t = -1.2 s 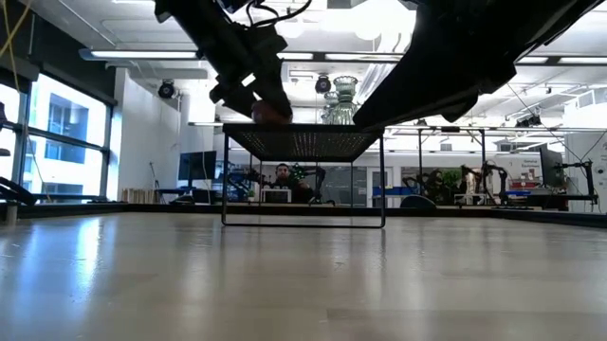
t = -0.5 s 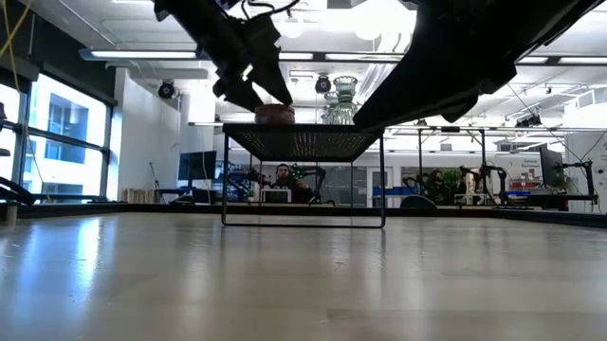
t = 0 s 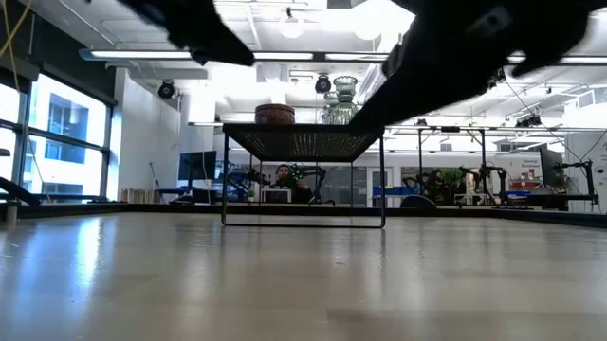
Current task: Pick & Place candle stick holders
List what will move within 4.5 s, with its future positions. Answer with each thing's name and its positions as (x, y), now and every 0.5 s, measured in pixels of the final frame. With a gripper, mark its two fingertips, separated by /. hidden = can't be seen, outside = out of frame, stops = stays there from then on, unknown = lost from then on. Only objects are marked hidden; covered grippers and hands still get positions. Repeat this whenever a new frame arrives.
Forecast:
robot's left gripper: (256, 63)/(255, 59) (217, 72)/(217, 72) (185, 80)/(185, 80) (156, 86)/(156, 86) (160, 94)/(160, 94) (166, 103)/(166, 103) stops
robot's right gripper: (347, 132)/(347, 132) (413, 76)/(413, 76) (458, 82)/(458, 82) (461, 98)/(461, 98) (459, 106)/(459, 106) stops

